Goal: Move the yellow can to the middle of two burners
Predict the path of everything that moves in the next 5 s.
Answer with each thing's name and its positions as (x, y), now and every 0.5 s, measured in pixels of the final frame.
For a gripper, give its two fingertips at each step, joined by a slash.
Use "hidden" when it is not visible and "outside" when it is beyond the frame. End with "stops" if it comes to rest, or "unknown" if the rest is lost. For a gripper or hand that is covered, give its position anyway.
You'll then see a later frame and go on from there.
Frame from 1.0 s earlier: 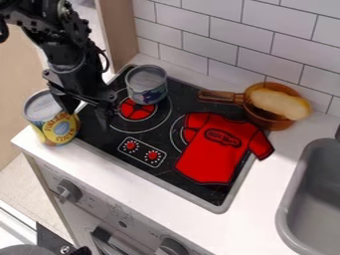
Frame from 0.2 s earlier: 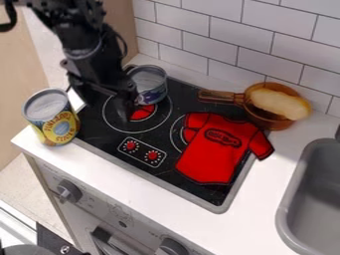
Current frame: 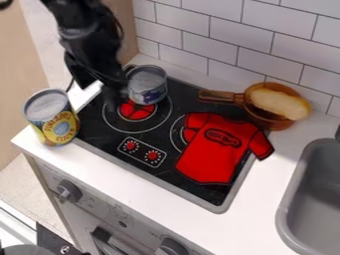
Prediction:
yellow pineapple can: (52, 117) (52, 117) (52, 117) (53, 117) (55, 117) (72, 124) (95, 129) (102, 130) (133, 120) (132, 124) (141, 122)
black robot gripper: (83, 88)/(113, 109) (43, 58)/(39, 85) (20, 55)/(1, 84) (35, 78)/(14, 105) (45, 96)/(24, 121) (62, 108)/(44, 136) (85, 114)/(66, 144) (95, 113)/(73, 144) (120, 109)/(99, 143) (112, 107)/(90, 140) (120, 103)/(102, 136)

